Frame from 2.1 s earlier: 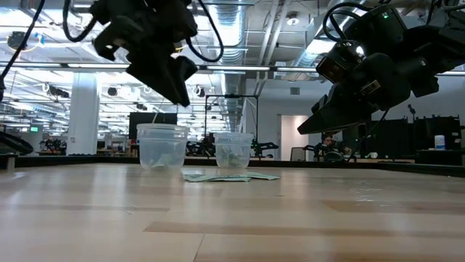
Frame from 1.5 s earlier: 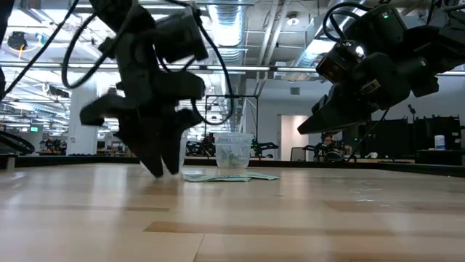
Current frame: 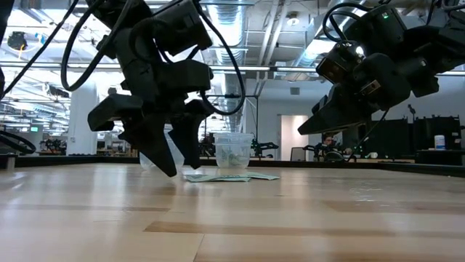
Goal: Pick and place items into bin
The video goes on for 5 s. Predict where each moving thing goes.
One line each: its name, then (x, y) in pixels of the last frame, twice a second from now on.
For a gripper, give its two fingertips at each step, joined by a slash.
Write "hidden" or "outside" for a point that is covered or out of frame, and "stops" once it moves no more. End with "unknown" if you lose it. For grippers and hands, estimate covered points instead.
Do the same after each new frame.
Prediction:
pale green sachet: (199, 178) (199, 178) (199, 178) (199, 178) (199, 178) (199, 178) (200, 177) (202, 175) (203, 173) (194, 158) (180, 129)
robot's left gripper: (200, 166)/(180, 174) (199, 167)/(180, 173) (201, 166)/(184, 171) (205, 164)/(191, 167) (204, 164)/(193, 168) (202, 165)/(191, 169) (204, 179)/(194, 184) (203, 186)/(194, 192) (197, 189)/(193, 192) (189, 178)/(187, 180) (179, 134)/(179, 134)

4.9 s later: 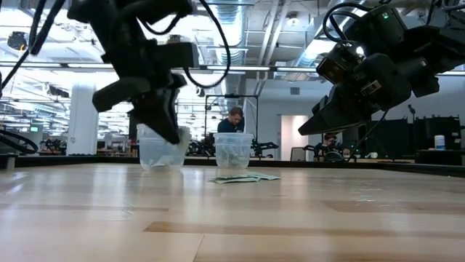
pale green sachet: (180, 138) (176, 102) (164, 103) (163, 117) (163, 147) (163, 159) stops
robot's left gripper: (180, 142)/(180, 143) (172, 99)/(172, 100) (156, 102)/(156, 103) (156, 102)/(156, 108) (178, 104)/(178, 108) (222, 99)/(220, 97) (229, 140)/(224, 141) (232, 147)/(234, 146) (229, 160)/(234, 162) (233, 173)/(237, 179) (232, 170)/(237, 178)

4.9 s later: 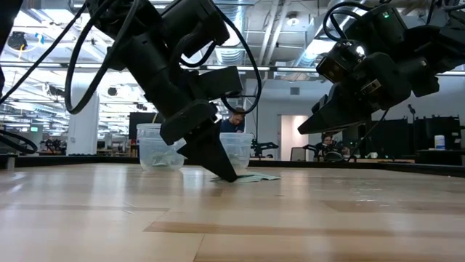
pale green sachet: (232, 177) (232, 177) (233, 177) (231, 170) (229, 158) (226, 147) (215, 125) (187, 97) (162, 102) (158, 125) (160, 146)
robot's left gripper: (232, 171)/(237, 179) (233, 172)/(236, 178) (233, 174)/(235, 177) (234, 174)/(235, 176) (234, 169)/(234, 169) (229, 136)/(229, 136) (216, 118)/(216, 118) (189, 72)/(189, 72) (163, 93)/(163, 93) (165, 98)/(165, 98) (166, 97)/(168, 98)

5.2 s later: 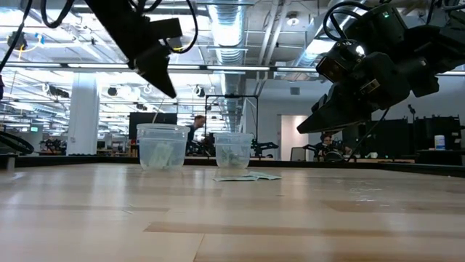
pale green sachet: (235, 178) (235, 178) (235, 178) (239, 178) (243, 178) (235, 178) (203, 122) (173, 99) (157, 107) (154, 131) (161, 155)
robot's left gripper: (172, 94)/(175, 96) (219, 119)/(220, 116) (230, 162)/(232, 161) (233, 187)/(236, 188) (229, 193)/(229, 193) (224, 179)/(224, 179) (200, 120)/(200, 120) (164, 91)/(164, 92) (155, 99)/(155, 99) (155, 96)/(156, 99) (174, 108)/(174, 110)

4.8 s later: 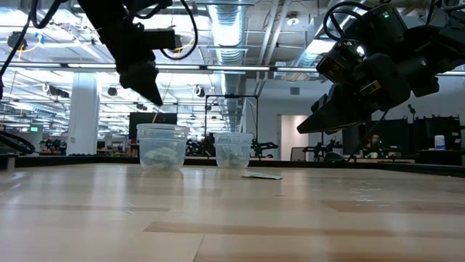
robot's left gripper: (160, 100)/(161, 103) (205, 97)/(204, 95) (223, 136)/(222, 136) (177, 81)/(175, 77) (126, 72)/(123, 67) (117, 73)/(112, 69) (104, 44)/(91, 37) (114, 44)/(102, 38) stops
robot's right gripper: (299, 129)/(298, 130) (299, 129)/(298, 129) (299, 129)/(298, 129) (282, 123)/(282, 124) (276, 118)/(277, 122) (283, 114)/(280, 121) (289, 106)/(282, 113) (287, 107)/(281, 113) (259, 157)/(259, 159) (253, 191)/(254, 187) (243, 168)/(244, 168)

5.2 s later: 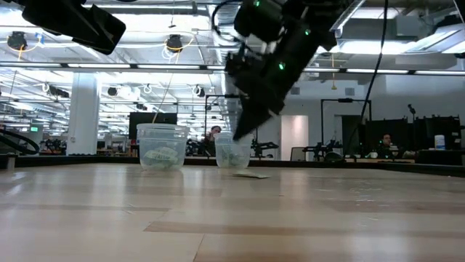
green sachet: (251, 175) (251, 175) (250, 175) (247, 175) (245, 165) (225, 123) (232, 118) (236, 134) (235, 153) stops
robot's left gripper: (114, 44)/(102, 38) (114, 45)/(102, 39) (114, 45)/(102, 38) (114, 44)/(103, 38) (114, 44)/(103, 38) (114, 45)/(102, 38) (114, 45)/(102, 38) (114, 45)/(102, 38) (114, 45)/(102, 39) (114, 44)/(102, 38) outside
robot's right gripper: (235, 144)/(235, 144) (234, 119)/(234, 120) (243, 177)/(245, 174) (246, 190)/(249, 186) (249, 183)/(250, 183) (222, 129)/(222, 129) (232, 114)/(232, 114) (235, 118)/(236, 118) (230, 115)/(232, 114) (221, 111)/(223, 111) (204, 33)/(204, 36)

